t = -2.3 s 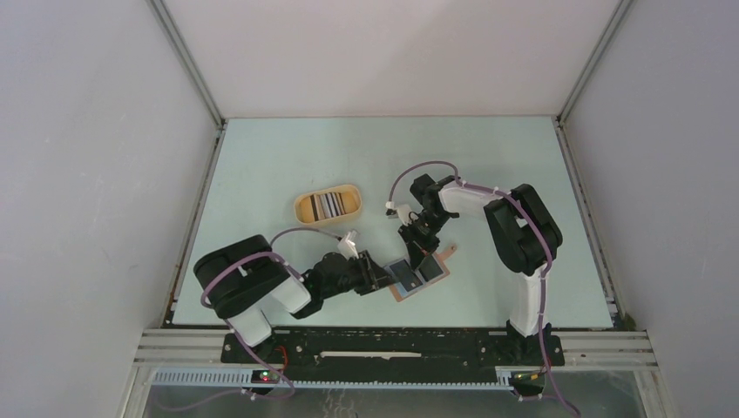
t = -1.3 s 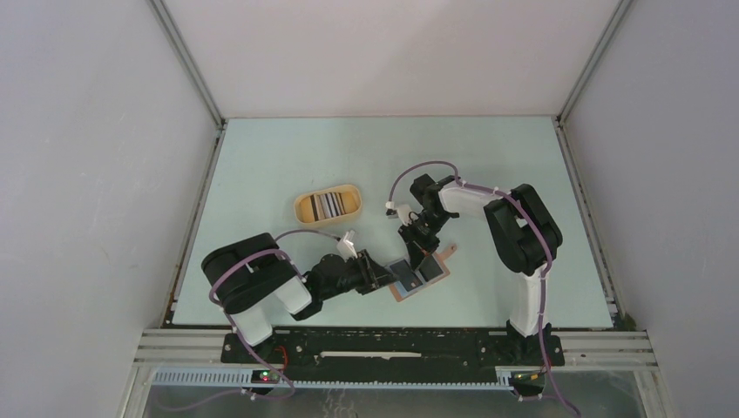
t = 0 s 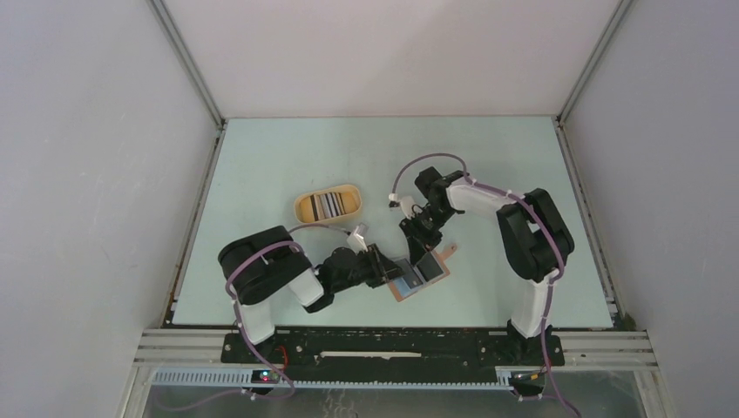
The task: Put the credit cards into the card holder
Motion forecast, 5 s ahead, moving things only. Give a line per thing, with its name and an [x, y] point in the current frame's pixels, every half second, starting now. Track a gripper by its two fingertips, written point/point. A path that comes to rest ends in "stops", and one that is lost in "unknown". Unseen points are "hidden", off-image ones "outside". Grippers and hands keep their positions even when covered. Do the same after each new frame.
dark grey credit card: [409, 272] [426, 268] [437, 264] stops
robot's left gripper: [405, 272]/[408, 270] [430, 252]/[435, 251] [431, 251]/[436, 250] [361, 189]/[388, 194] [296, 192]/[321, 182] [286, 205]/[305, 190] stops
robot's right gripper: [413, 264]/[415, 262] [434, 231]/[437, 229] [440, 222]/[441, 221] [431, 222]/[437, 204] [347, 188]/[355, 180] [327, 197]/[342, 194] [326, 202]/[344, 199] [322, 203]/[342, 201] [318, 204]/[338, 205] [313, 202]/[330, 205] [314, 208]/[330, 211]

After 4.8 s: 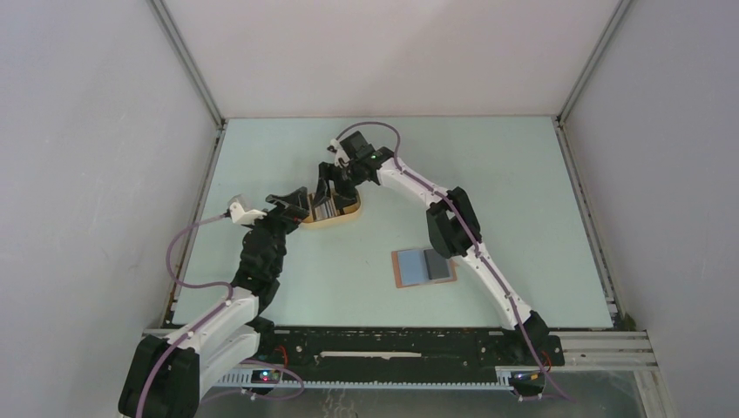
black credit card: [341, 203] [341, 203] [341, 203] [341, 203] [341, 203] [341, 203] [341, 203] [340, 201] [341, 195] [354, 192] [391, 207]
robot's left gripper: [284, 203]/[302, 188] [284, 203]/[302, 188] [284, 203]/[302, 188] [284, 203]/[302, 188] [284, 203]/[302, 188] [284, 203]/[302, 188] [284, 203]/[302, 188] [284, 203]/[302, 188] [284, 203]/[302, 188] [289, 200]/[308, 190] [332, 199]/[344, 207]
robot's right gripper: [314, 207]/[330, 210] [314, 207]/[329, 211] [321, 207]/[333, 211] [325, 204]/[335, 208] [331, 204]/[335, 205] [332, 204]/[336, 205] [333, 203]/[337, 204] [336, 202]/[338, 203] [342, 202]/[342, 202] [353, 189]/[353, 189] [408, 209]/[408, 209]

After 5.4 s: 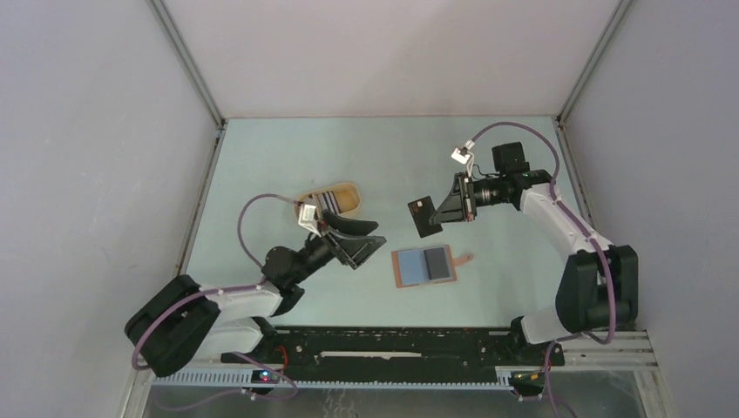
black credit card: [425, 216] [418, 222] [413, 225] [410, 236] [407, 255] [412, 256] [413, 257] [415, 259] [417, 262] stops
robot's left gripper: [377, 223]/[384, 236] [399, 220]/[405, 224] [408, 222]/[408, 222] [395, 230]/[395, 230] [405, 250]/[405, 250] [409, 252]/[409, 252] [411, 251]/[411, 251] [412, 255]/[412, 255] [413, 258]/[413, 258] stops
robot's right gripper: [429, 220]/[429, 220] [420, 227]/[420, 227] [417, 230]/[417, 230] [427, 230]/[428, 226] [441, 246]/[441, 246] [442, 261]/[442, 261] stops

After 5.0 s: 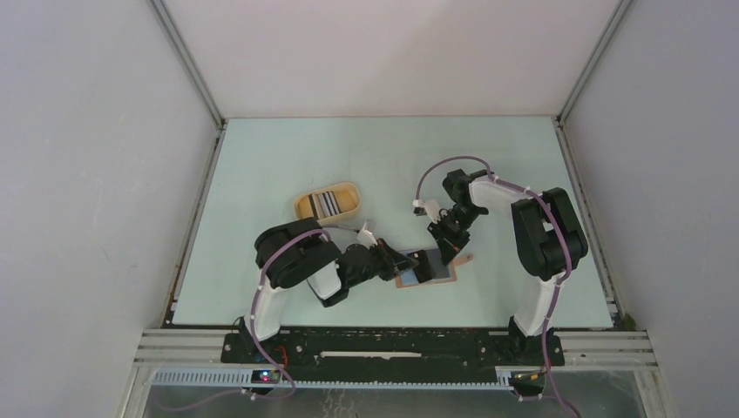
black credit card: [420, 266] [423, 267] [424, 268] [425, 269] hidden hidden hidden hidden hidden [443, 264] [444, 264]
robot's right gripper: [444, 265]/[444, 265] [444, 265]/[444, 265] [444, 265]/[444, 265] [435, 253]/[435, 252] [415, 286]/[414, 285] [411, 277]/[411, 277] [415, 275]/[415, 275] [421, 271]/[421, 271] [428, 267]/[428, 267] [436, 264]/[436, 263] [435, 263]/[435, 263]

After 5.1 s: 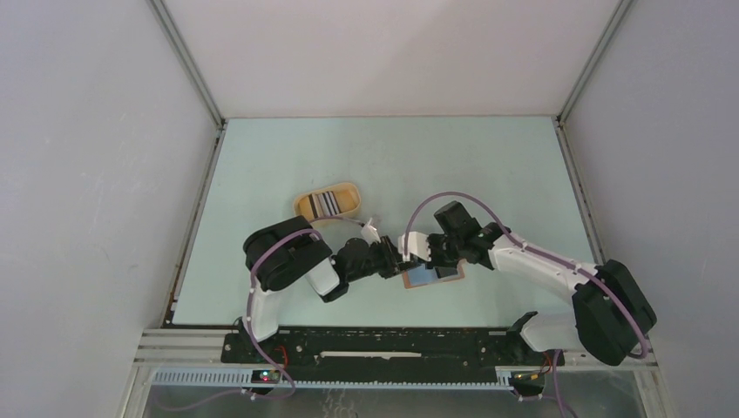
robot's left gripper: [418, 262]/[419, 262] [415, 264]/[415, 264] [415, 264]/[415, 264] [415, 264]/[415, 264] [411, 249]/[412, 249] [361, 218]/[385, 226] [384, 253]/[403, 260] [398, 261]/[411, 263] stops
robot's right gripper: [429, 260]/[429, 260] [427, 262]/[427, 262] [433, 256]/[433, 256] [439, 249]/[439, 249] [454, 229]/[468, 204] [459, 237]/[473, 222] [466, 252]/[479, 244] [464, 253]/[474, 250] [468, 258]/[476, 256] [463, 260]/[468, 260] [463, 258]/[463, 258]

